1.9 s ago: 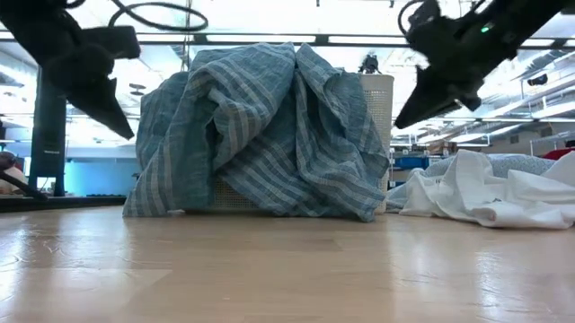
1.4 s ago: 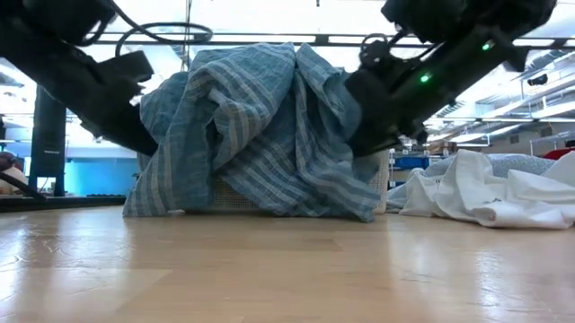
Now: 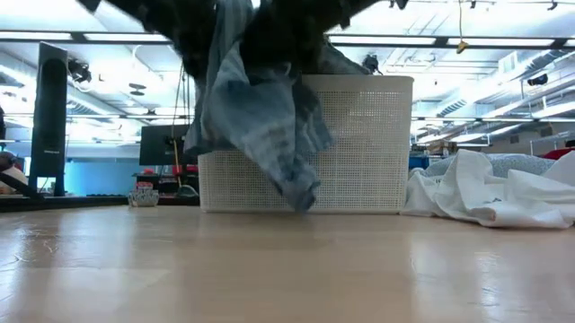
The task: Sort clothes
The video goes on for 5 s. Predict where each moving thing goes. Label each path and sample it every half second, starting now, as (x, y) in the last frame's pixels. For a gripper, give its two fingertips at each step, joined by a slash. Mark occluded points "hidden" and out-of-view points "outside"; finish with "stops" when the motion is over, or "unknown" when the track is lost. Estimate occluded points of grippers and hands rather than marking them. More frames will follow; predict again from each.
blue striped cloth: (265, 94) (271, 79) (270, 85) (270, 92) (271, 92) (270, 93) (272, 91) (277, 86) hidden hidden hidden
robot's left gripper: (259, 66)/(259, 66) outside (264, 4)/(264, 4) (258, 25)/(258, 25) (227, 52)/(227, 52) (172, 50)/(172, 49) (155, 79)/(155, 79) (148, 72)/(147, 72) (148, 70)/(148, 69) (145, 73)/(145, 73) (144, 75)/(143, 74)
robot's right gripper: (232, 61)/(232, 61) outside (298, 13)/(298, 13) (315, 52)/(315, 52) (332, 63)/(332, 63) (349, 42)/(349, 42) (281, 56)/(281, 56) (291, 144)/(291, 144) (317, 128)/(317, 128) (343, 45)/(343, 45) (416, 57)/(416, 57)

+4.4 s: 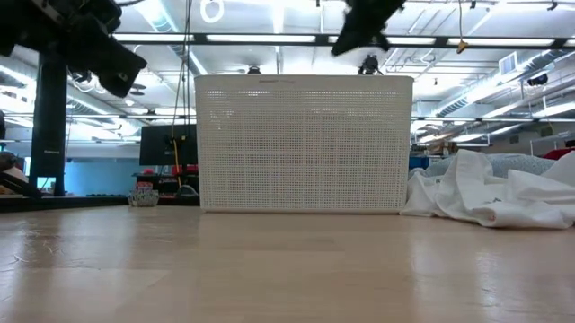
light gray garment: (481, 181) (481, 181) (481, 181) (481, 181) (484, 186) (485, 175) (480, 142) (462, 103) (424, 72) (389, 56) (364, 60)
robot's left gripper: (144, 64)/(144, 64) (145, 77)/(145, 76) (146, 67)/(145, 67) (145, 66)/(144, 65) (143, 66)/(142, 66) (143, 65)/(143, 65) (144, 61)/(144, 60) (145, 60)/(144, 59) (145, 59)/(144, 58) (146, 53)/(145, 52) (146, 52)/(146, 52)
robot's right gripper: (333, 56)/(333, 56) (400, 46)/(400, 46) (457, 110)/(466, 111) (466, 165)/(493, 162) (460, 213)/(481, 212) (462, 181)/(465, 181) (448, 86)/(451, 87) (437, 17)/(440, 18) outside outside outside

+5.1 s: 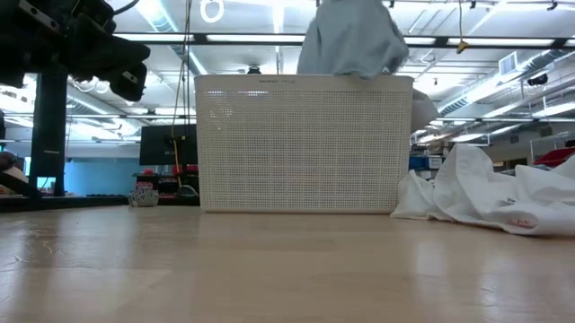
light gray garment: (359, 61) (360, 93) (360, 113) (354, 122) (352, 124) (352, 124) (352, 124) (352, 124) (352, 124) (352, 124) hidden
large white cloth: (509, 195) (509, 195) (509, 195) (509, 195) (509, 195) (509, 195) (509, 195) (509, 195) (509, 195) (509, 195) (483, 178)
robot's right gripper: (346, 6)/(348, 7) (325, 99)/(327, 99) (294, 137)/(296, 138) (280, 165)/(287, 168) (282, 117)/(293, 123) (317, 58)/(328, 66) (383, 44)/(392, 53) (445, 75)/(453, 88) (484, 94)/(489, 107) (485, 143)/(489, 147) (468, 183)/(472, 185)

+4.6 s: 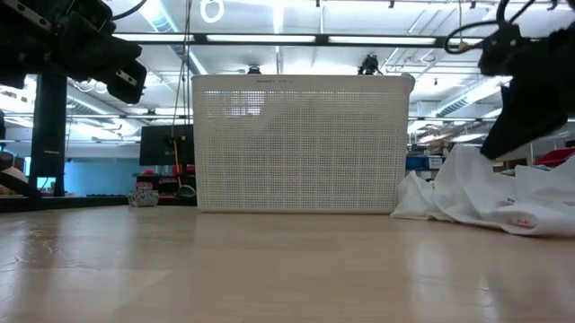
large white cloth: (509, 195) (477, 174) (446, 153) (411, 123) (369, 61) (355, 35) (340, 42) (325, 49) (334, 97) hidden hidden
small white cloth: (431, 200) (421, 200) (411, 200) (401, 200) (397, 199) (399, 206) stops
robot's right gripper: (482, 154)/(487, 157) (462, 180)/(463, 181) (422, 127)/(422, 127) (373, 33)/(373, 33) outside outside outside outside (334, 62)/(334, 62) (328, 104)/(329, 105) (333, 71)/(341, 77)

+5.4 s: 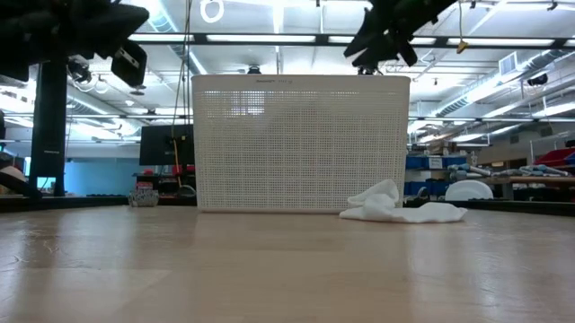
robot's left gripper: (146, 14)/(146, 14) (144, 33)/(144, 33) (123, 40)/(123, 40) (71, 100)/(71, 100) (28, 102)/(28, 102) outside outside outside outside outside outside
robot's right gripper: (345, 56)/(352, 65) (349, 37)/(355, 49) (361, 60)/(367, 70) (361, 74)/(368, 84) (362, 71)/(368, 82) (367, 63)/(372, 75) (369, 59)/(375, 70) stops

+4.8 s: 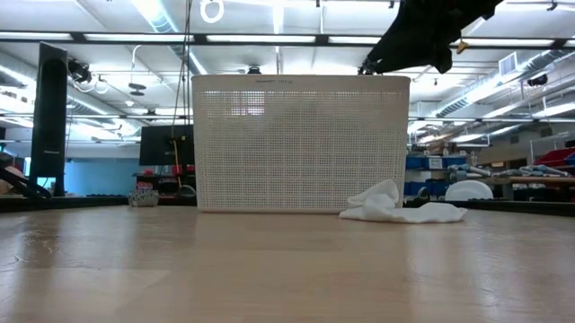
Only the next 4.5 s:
white cloth with black streaks: hidden (106, 135) (136, 107) (185, 60) (228, 25) (244, 43) (257, 75) (260, 100) hidden hidden
robot's left gripper: outside outside outside outside outside outside outside (265, 44)/(265, 44) (265, 97)/(265, 97) (266, 129)/(269, 128)
robot's right gripper: (370, 60)/(376, 71) (370, 60)/(376, 71) (370, 60)/(376, 71) (370, 60)/(376, 71) (371, 60)/(376, 71) (375, 66)/(380, 76) stops

